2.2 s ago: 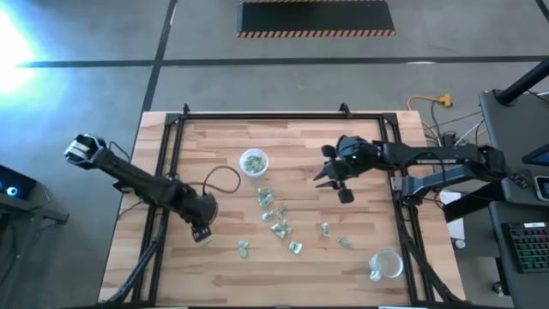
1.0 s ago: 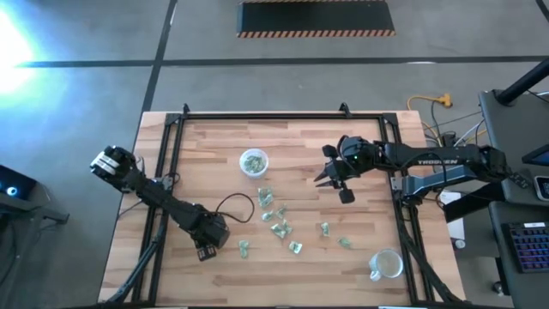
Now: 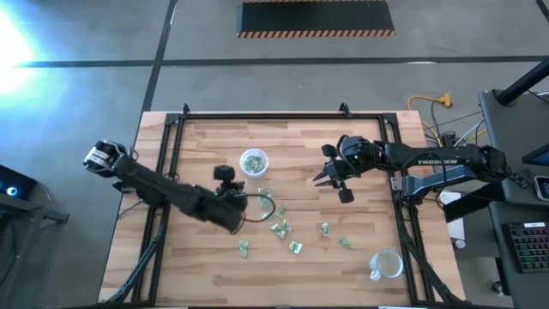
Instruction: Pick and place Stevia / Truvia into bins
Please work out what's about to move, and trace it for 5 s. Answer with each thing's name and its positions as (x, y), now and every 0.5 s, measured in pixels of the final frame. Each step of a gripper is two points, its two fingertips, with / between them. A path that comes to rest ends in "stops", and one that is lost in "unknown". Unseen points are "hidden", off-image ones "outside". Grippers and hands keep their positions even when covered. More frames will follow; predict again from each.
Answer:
robot's left gripper: (244, 182)/(244, 182) (253, 158)/(253, 158) (253, 152)/(253, 153) (254, 148)/(255, 155) (253, 162)/(253, 169) (252, 165)/(253, 172) (251, 170)/(252, 177) (251, 171)/(251, 178) (251, 171)/(251, 178) (251, 170)/(251, 177) (244, 165)/(245, 172)
robot's right gripper: (315, 185)/(314, 182) (315, 186)/(314, 182) (315, 186)/(314, 182) (316, 188)/(315, 185) (328, 214)/(326, 209) (331, 229)/(328, 222) (324, 236)/(322, 229) (325, 237)/(323, 230) (325, 232)/(324, 227) (323, 228)/(323, 228) (303, 206)/(303, 206)

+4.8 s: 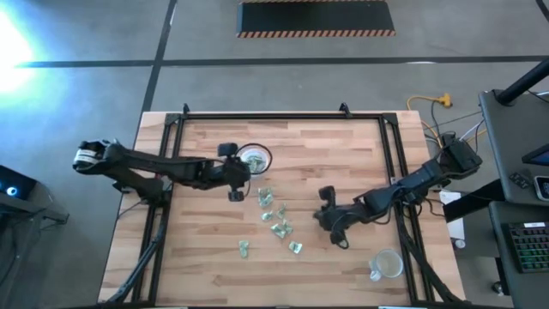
green sweetener packet: hidden hidden (285, 167) (259, 160) (256, 162) stops
robot's left gripper: (248, 164)/(250, 171) (233, 165)/(235, 173) (226, 163)/(228, 170) (227, 164)/(229, 171) (226, 164)/(228, 171) (227, 166)/(229, 173) (236, 191)/(235, 199) (244, 223)/(241, 229) (242, 240)/(239, 246) stops
robot's right gripper: (313, 215)/(313, 215) (289, 190)/(289, 190) (281, 170)/(281, 170) (256, 162)/(256, 162) (255, 161)/(255, 161) (259, 165)/(258, 158) (285, 183)/(282, 175) (306, 192)/(304, 185) stops

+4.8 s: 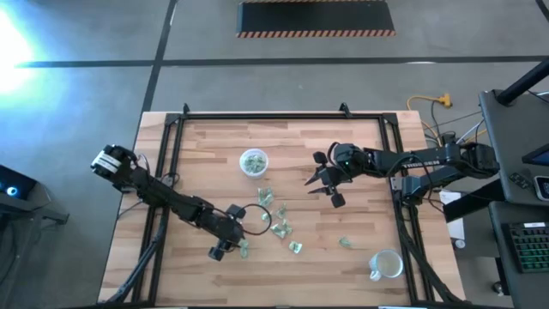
green sweetener packet: (244, 249) (244, 249) (244, 250) (246, 250) (245, 249) (250, 238) (250, 197) (252, 167) (253, 159) stops
robot's left gripper: (245, 240)/(242, 247) (244, 242)/(241, 249) (245, 242)/(242, 249) (245, 243)/(243, 247) (244, 244)/(244, 244) (249, 232)/(249, 232) (251, 196)/(251, 196) (246, 157)/(246, 157) (246, 159)/(246, 159) (244, 156)/(244, 159) (241, 150)/(244, 158)
robot's right gripper: (307, 193)/(305, 186) (307, 193)/(305, 186) (308, 193)/(305, 187) (308, 193)/(305, 187) (308, 193)/(305, 187) (308, 192)/(306, 187) (308, 192)/(306, 187) (308, 192)/(306, 187) (308, 192)/(306, 188) (308, 192)/(306, 188) (318, 198)/(316, 194)

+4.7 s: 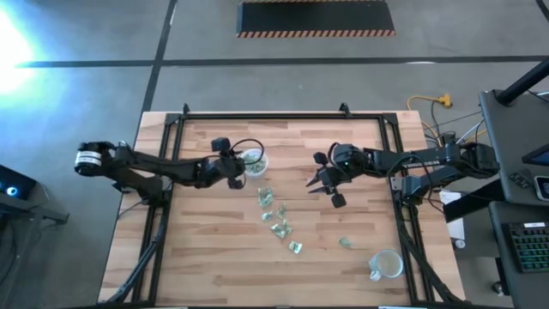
green sweetener packet: (345, 243) (345, 243) (345, 243) hidden hidden hidden hidden hidden hidden (289, 166) (274, 160)
robot's left gripper: (242, 152)/(244, 158) (241, 152)/(244, 161) (243, 160)/(245, 169) (243, 160)/(245, 169) (243, 161)/(245, 169) (243, 161)/(245, 169) (243, 161)/(245, 169) (243, 161)/(245, 169) (243, 161)/(245, 170) (237, 158)/(240, 166) (236, 156)/(239, 164)
robot's right gripper: (308, 192)/(306, 188) (325, 209)/(323, 205) (338, 235)/(336, 232) (342, 242)/(341, 239) (341, 240)/(340, 237) (338, 231)/(338, 228) (335, 222)/(335, 220) (330, 216)/(330, 216) (305, 194)/(305, 194) (289, 169)/(289, 169) (270, 158)/(270, 158)

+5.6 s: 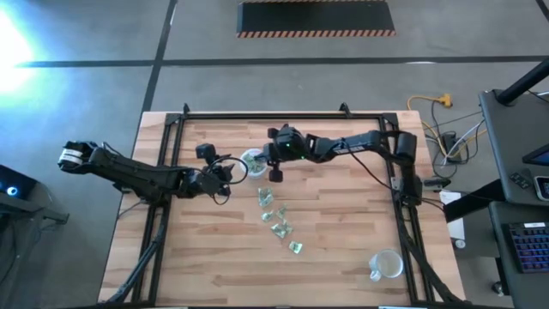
green sweetener packet: (266, 199) (266, 199) (266, 199) (266, 199) (266, 199) (266, 201) (266, 201) (267, 201) (264, 191) (259, 176) (257, 166)
robot's left gripper: (230, 155)/(233, 162) (230, 155)/(233, 163) (247, 188)/(247, 197) (266, 198)/(265, 205) (270, 198)/(269, 204) (265, 199)/(264, 205) (264, 202)/(264, 207) (265, 204)/(265, 204) (261, 179)/(261, 180) (249, 158)/(249, 159) (252, 162)/(252, 163)
robot's right gripper: (255, 159)/(255, 159) (256, 162)/(255, 156) (282, 176)/(280, 167) (304, 179)/(302, 170) stops

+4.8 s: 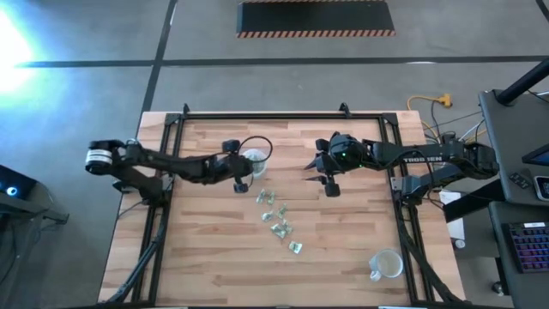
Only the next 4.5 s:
robot's left gripper: (251, 161)/(251, 162) (253, 160)/(253, 161) (252, 156)/(254, 164) (248, 164)/(250, 173) (244, 192)/(244, 202) (244, 200)/(243, 210) stops
robot's right gripper: (306, 179)/(305, 171) (306, 179)/(305, 171) (306, 179)/(305, 171) (306, 189)/(303, 180) (294, 210)/(289, 202) (286, 212)/(282, 205) (286, 210)/(282, 203) (282, 210)/(278, 204) (282, 207)/(282, 207) (284, 211)/(283, 209)

